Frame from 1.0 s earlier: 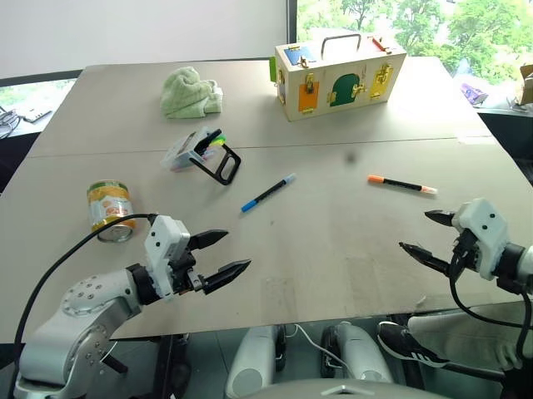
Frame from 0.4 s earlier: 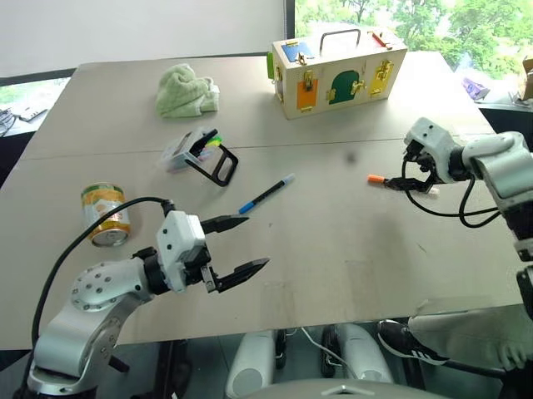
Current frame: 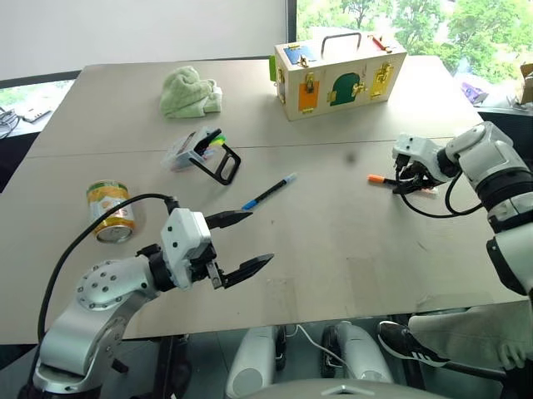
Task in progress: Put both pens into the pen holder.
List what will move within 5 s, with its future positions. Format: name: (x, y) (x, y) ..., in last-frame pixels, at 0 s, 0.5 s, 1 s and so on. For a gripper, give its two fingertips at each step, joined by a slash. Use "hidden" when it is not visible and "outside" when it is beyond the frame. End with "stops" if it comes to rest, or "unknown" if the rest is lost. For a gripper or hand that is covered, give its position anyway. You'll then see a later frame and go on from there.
black pen with orange cap: (402, 185) (369, 186) (326, 199) (302, 183) (258, 144) (218, 131) hidden hidden hidden hidden (192, 157)
black pen with blue cap: (268, 193) (268, 193) hidden hidden (268, 193) (268, 193) (268, 193) (268, 193) (268, 193) (264, 194) (295, 203)
left gripper: (253, 213)/(274, 254) (280, 186)/(300, 201) (302, 181)/(317, 185) (296, 167)/(304, 167) (258, 130)/(265, 133) (221, 123)/(231, 130) (202, 128)/(231, 148) (215, 131)/(268, 155) (251, 179)/(279, 191) (259, 195)/(264, 199) (297, 195)/(301, 201)
right gripper: (400, 180)/(394, 191) (366, 182)/(362, 189) (322, 195)/(318, 201) (311, 177)/(306, 191) (332, 150)/(315, 184) (346, 138)/(324, 180) (350, 140)/(326, 182) (352, 146)/(329, 188) (359, 153)/(331, 193) (363, 163)/(331, 199) (336, 169)/(313, 179)

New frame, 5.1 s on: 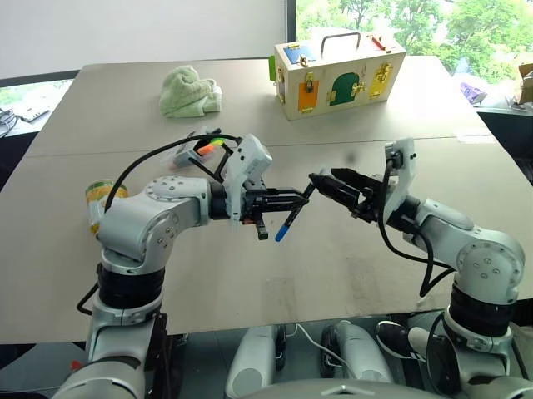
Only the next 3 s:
black pen with blue cap: (301, 204) (306, 204) (271, 162) (232, 122) (220, 122) (208, 135) (193, 146)
left gripper: (305, 195)/(309, 201) (309, 195)/(313, 201) (276, 153)/(281, 160) (240, 111)/(245, 119) (227, 111)/(233, 119) (215, 120)/(226, 131) (187, 111)/(228, 148)
right gripper: (331, 170)/(309, 175) (321, 175)/(310, 178) (338, 167)/(322, 187) (355, 161)/(334, 199) (358, 161)/(336, 205) stops

